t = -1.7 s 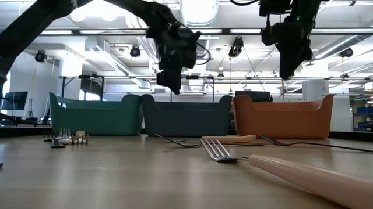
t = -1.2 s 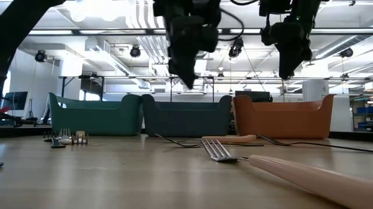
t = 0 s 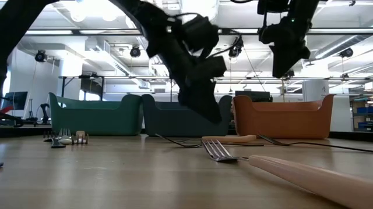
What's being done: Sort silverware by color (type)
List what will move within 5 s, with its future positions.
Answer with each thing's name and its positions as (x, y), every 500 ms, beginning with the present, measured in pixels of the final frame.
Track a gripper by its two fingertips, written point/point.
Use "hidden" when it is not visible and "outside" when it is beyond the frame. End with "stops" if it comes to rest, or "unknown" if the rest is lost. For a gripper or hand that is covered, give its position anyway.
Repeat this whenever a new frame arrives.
fork with pink handle: (211, 139) (210, 139) (210, 139) (207, 128) (205, 109) (175, 80) (145, 57) (145, 64) (163, 63) (181, 66) (190, 65)
robot's left gripper: (218, 122)/(220, 120) (212, 134)/(213, 132) (211, 138)/(211, 138) (207, 147)/(208, 147) (209, 115)/(210, 114) (170, 70)/(171, 70) (145, 58)/(146, 57) (146, 65)/(147, 65) (164, 65)/(165, 64) (185, 71)/(186, 70) (191, 68)/(192, 67)
robot's right gripper: (275, 77)/(277, 78) (273, 77)/(276, 78) (273, 77)/(276, 78) (273, 77)/(276, 78) (273, 77)/(276, 78) (273, 77)/(276, 78) (254, 84)/(258, 84) (253, 89)/(257, 89) (240, 77)/(244, 78) (220, 57)/(224, 60) (215, 47)/(219, 54)

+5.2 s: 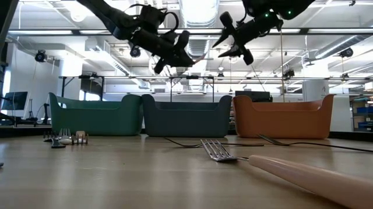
fork with pink handle: (191, 63) (194, 61) (196, 58) (198, 58) (199, 58) (203, 59) (231, 62) hidden hidden hidden hidden
robot's left gripper: (194, 64)/(195, 64) (198, 62)/(198, 61) (199, 57)/(200, 57) (202, 55)/(203, 55) (203, 55)/(204, 54) (203, 55)/(205, 54) (206, 55)/(210, 47) (204, 61)/(209, 53) (199, 72)/(204, 64) (204, 54)/(206, 41) (201, 41)/(203, 21)
robot's right gripper: (213, 47)/(218, 56) (209, 48)/(214, 55) (207, 46)/(211, 53) (207, 45)/(210, 52) (207, 47)/(210, 52) (208, 49)/(209, 50) (234, 59)/(235, 60) (257, 66)/(258, 66) (265, 84)/(268, 83) (282, 62)/(285, 66) (317, 71)/(316, 75)

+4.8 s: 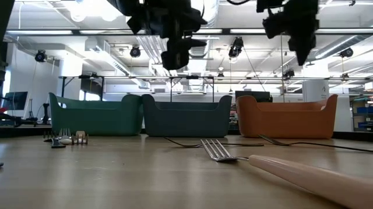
black metal fork: (212, 144) (212, 144) (212, 144) (212, 144) (212, 144) (215, 145) (203, 137) (178, 105) (120, 77) (99, 85) hidden
robot's left gripper: (204, 41)/(205, 23) (189, 76)/(186, 64) (205, 129)/(205, 123) (225, 120)/(228, 117) (219, 148)/(222, 148) (216, 171)/(218, 171) (215, 136)/(215, 136) (189, 104)/(189, 104) (129, 77)/(129, 77) (103, 85)/(103, 85) (113, 95)/(115, 95)
robot's right gripper: (303, 62)/(303, 66) (314, 73)/(316, 74) (316, 68)/(318, 70) (318, 68)/(318, 70) (318, 68)/(317, 70) (317, 68)/(316, 70) (314, 59)/(313, 61) (302, 30)/(301, 33) (279, 26)/(280, 29) (247, 34)/(251, 35) (246, 43)/(250, 44)

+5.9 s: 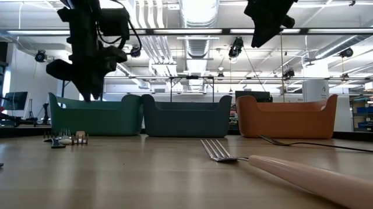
fork with pink handle: (80, 138) (80, 138) (80, 138) (80, 138) (79, 138) (98, 128) (130, 113) (157, 98) (171, 83) (173, 81) (174, 79)
fork with white handle: (65, 138) (65, 138) (65, 138) (65, 138) (62, 139) (59, 139) stops
black metal fork: (54, 140) (54, 140) (54, 140) (54, 140) (49, 141) (44, 142) (40, 142) stops
robot's left gripper: (88, 101)/(93, 100) (83, 106)/(91, 105) (87, 131)/(96, 131) (68, 128)/(77, 128) (72, 132)/(81, 131) (72, 146)/(81, 146) (100, 135)/(100, 135) (166, 92)/(166, 92) (178, 78)/(178, 78) stops
robot's right gripper: (254, 48)/(258, 48) (260, 50)/(262, 50) (260, 51)/(263, 50) (260, 51)/(263, 50) (260, 51)/(262, 50) (260, 50)/(262, 50) (260, 51)/(262, 51) (248, 53)/(252, 55) (216, 58)/(221, 63) (200, 56)/(204, 61) (198, 57)/(205, 64)

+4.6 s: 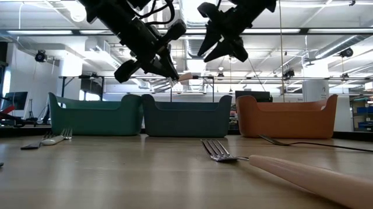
fork with pink handle: (173, 81) (174, 79) (175, 77) (179, 71) (189, 70) (227, 72) (264, 74) (271, 97) hidden hidden hidden
robot's left gripper: (177, 78)/(177, 78) (176, 77)/(176, 77) (178, 74)/(178, 74) (182, 67)/(182, 67) (182, 67)/(182, 67) (184, 66)/(184, 66) (181, 70)/(181, 70) (183, 71)/(183, 71) (184, 73)/(184, 73) (125, 95)/(125, 95) (62, 115)/(67, 115)
robot's right gripper: (199, 56)/(204, 61) (197, 61)/(205, 69) (187, 63)/(195, 73) (186, 62)/(194, 72) (186, 61)/(188, 65) (205, 67)/(207, 69) (255, 63)/(256, 64) (267, 85)/(268, 84) (279, 74)/(282, 76) (298, 63)/(298, 67) (296, 75)/(296, 77)

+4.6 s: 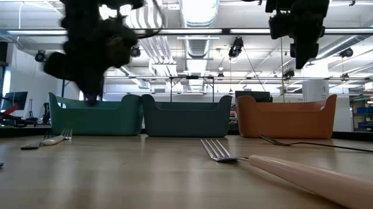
fork with white handle: (58, 139) (58, 139) (58, 139) (58, 139) (61, 139) (79, 134) (120, 123) (159, 109) (173, 100) (177, 99) hidden
robot's left gripper: (90, 104)/(90, 104) (56, 119)/(64, 119) (47, 126)/(59, 128) (46, 140)/(59, 143) (51, 142)/(59, 144) (55, 145)/(60, 146) (108, 128)/(108, 128) (165, 103)/(165, 103) (184, 89)/(184, 89) (174, 97)/(174, 97) (173, 96)/(175, 97)
robot's right gripper: (299, 65)/(299, 69) (295, 75)/(295, 77) (286, 74)/(286, 76) (281, 74)/(282, 76) (279, 73)/(279, 75) (278, 73)/(279, 75) (275, 72)/(276, 74) (267, 68)/(268, 71) stops

